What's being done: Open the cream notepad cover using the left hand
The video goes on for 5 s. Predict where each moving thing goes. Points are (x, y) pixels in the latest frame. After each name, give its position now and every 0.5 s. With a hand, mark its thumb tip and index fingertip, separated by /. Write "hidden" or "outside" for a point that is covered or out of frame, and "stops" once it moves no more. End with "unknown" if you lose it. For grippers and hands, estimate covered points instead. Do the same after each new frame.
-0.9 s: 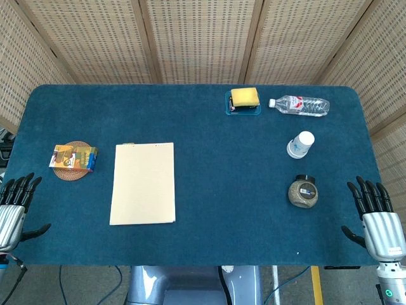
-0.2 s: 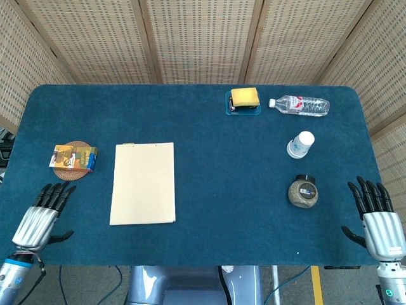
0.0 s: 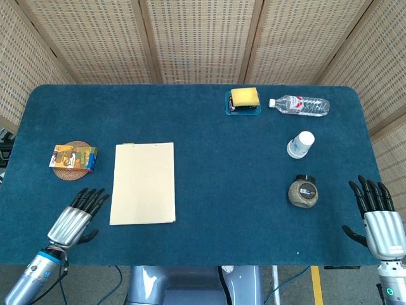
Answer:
cream notepad: (143, 184) (143, 184) (143, 184) (144, 182) (145, 182) (146, 180) (149, 177) (149, 181) (150, 196) (147, 216) (146, 211)
left robot hand: (98, 230)/(109, 196) (118, 231)/(133, 201) (119, 227)/(131, 197) (119, 224)/(131, 193) (119, 221)/(131, 187) (120, 217)/(133, 180) (123, 212)/(134, 180) (124, 214)/(129, 203) (121, 229)/(128, 219) (111, 241)/(118, 232) (109, 207)/(111, 198)

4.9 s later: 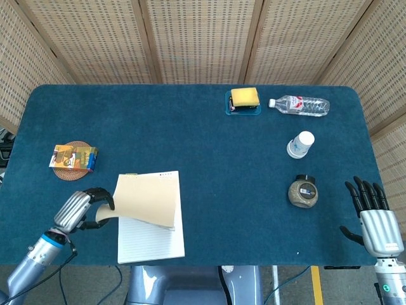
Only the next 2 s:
cream notepad: (147, 216) (144, 193) (142, 176) (145, 178) (145, 178)
left robot hand: (109, 219)/(113, 209) (107, 162)/(104, 153) (108, 117)/(103, 108) (107, 114)/(79, 76) (73, 183)/(53, 135)
right robot hand: (340, 227)/(346, 182) (344, 224)/(350, 179) (348, 220)/(354, 177) (344, 221)/(350, 177) (344, 222)/(350, 179)

